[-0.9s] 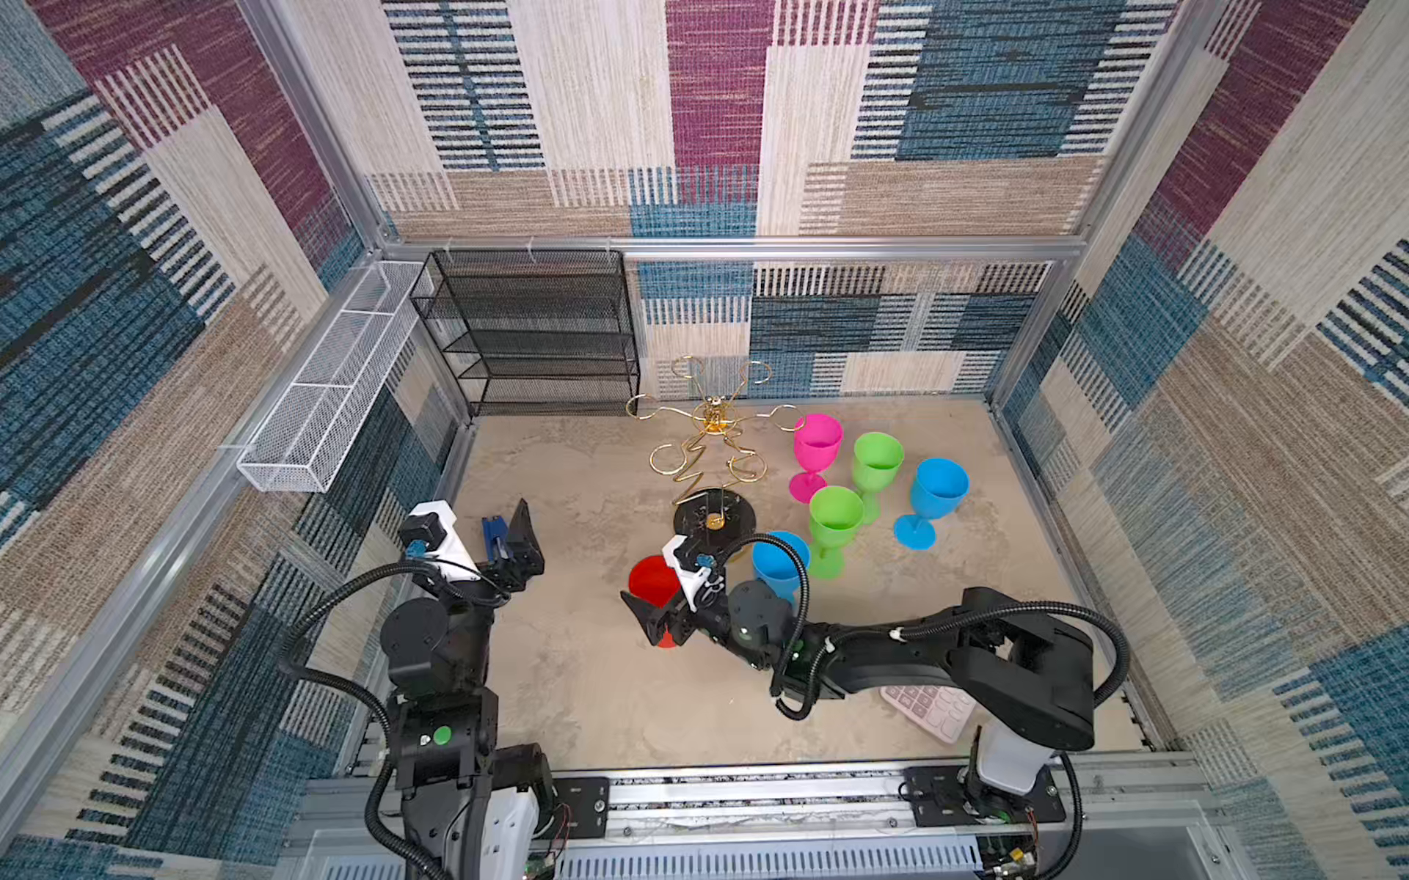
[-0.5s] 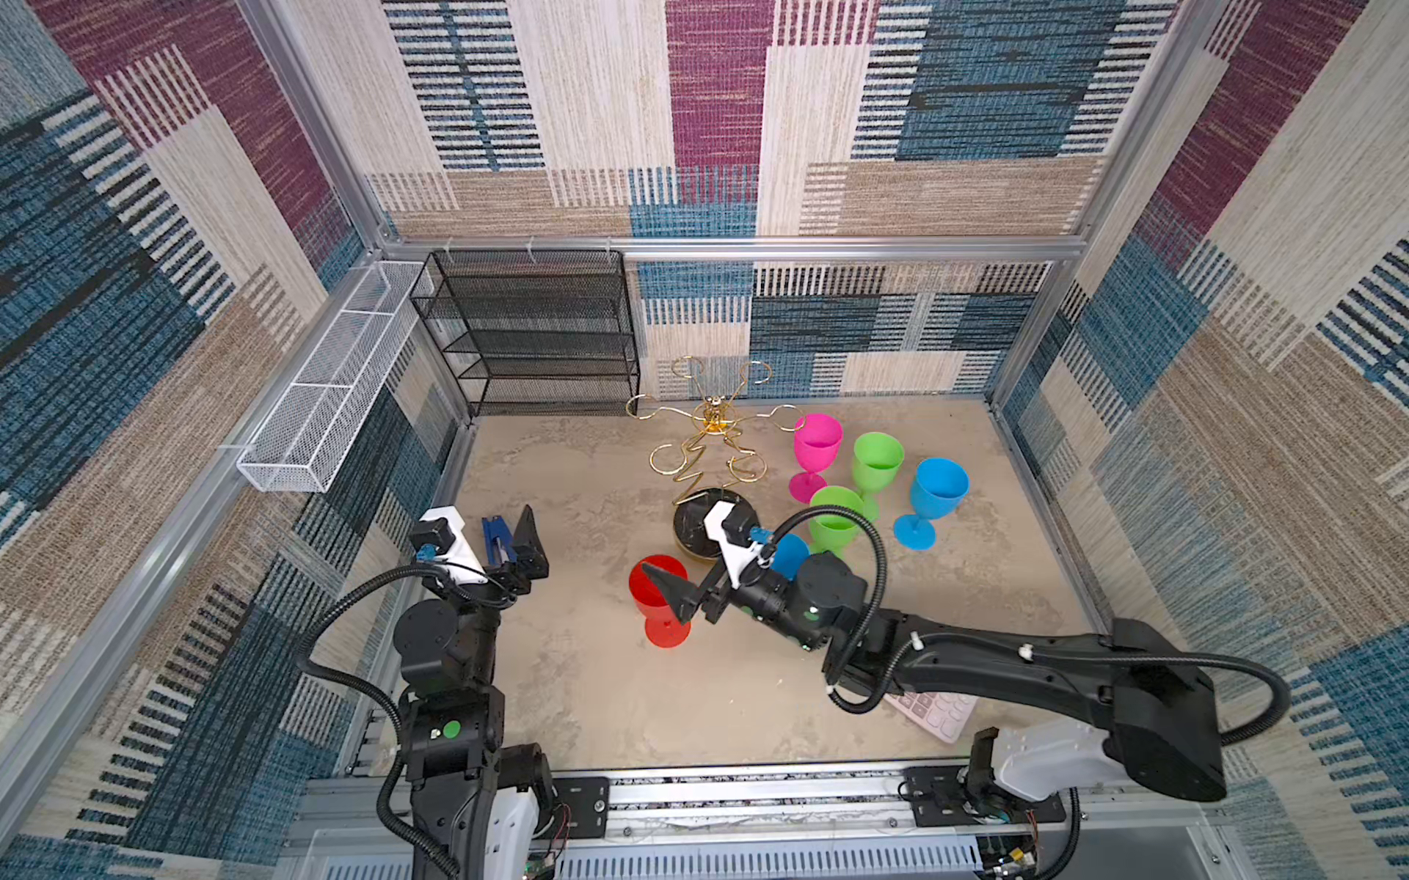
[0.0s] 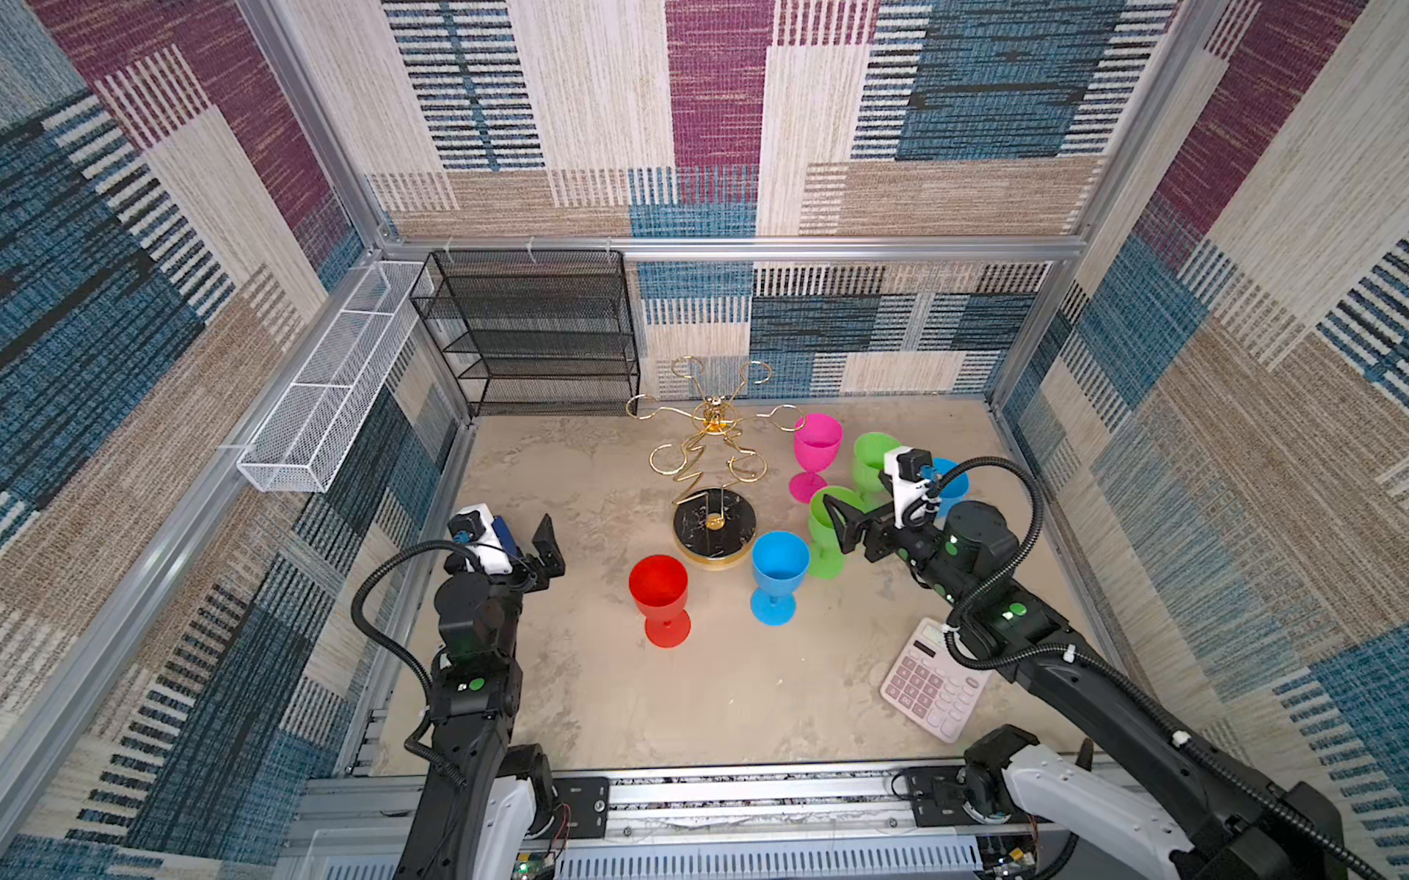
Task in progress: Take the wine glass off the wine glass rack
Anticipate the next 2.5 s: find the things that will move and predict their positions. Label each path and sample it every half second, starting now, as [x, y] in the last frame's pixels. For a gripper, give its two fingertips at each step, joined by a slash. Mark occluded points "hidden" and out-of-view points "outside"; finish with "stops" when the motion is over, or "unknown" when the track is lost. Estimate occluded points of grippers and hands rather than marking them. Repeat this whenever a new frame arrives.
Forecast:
robot's left gripper: [486, 530]/[547, 518] [516, 556]/[575, 552] [525, 558]/[583, 558] [524, 538]/[583, 539] [538, 541]/[593, 544] [546, 543]/[601, 549]
robot's right gripper: [826, 496]/[880, 475] [890, 511]/[945, 507] [905, 525]/[963, 523] stops

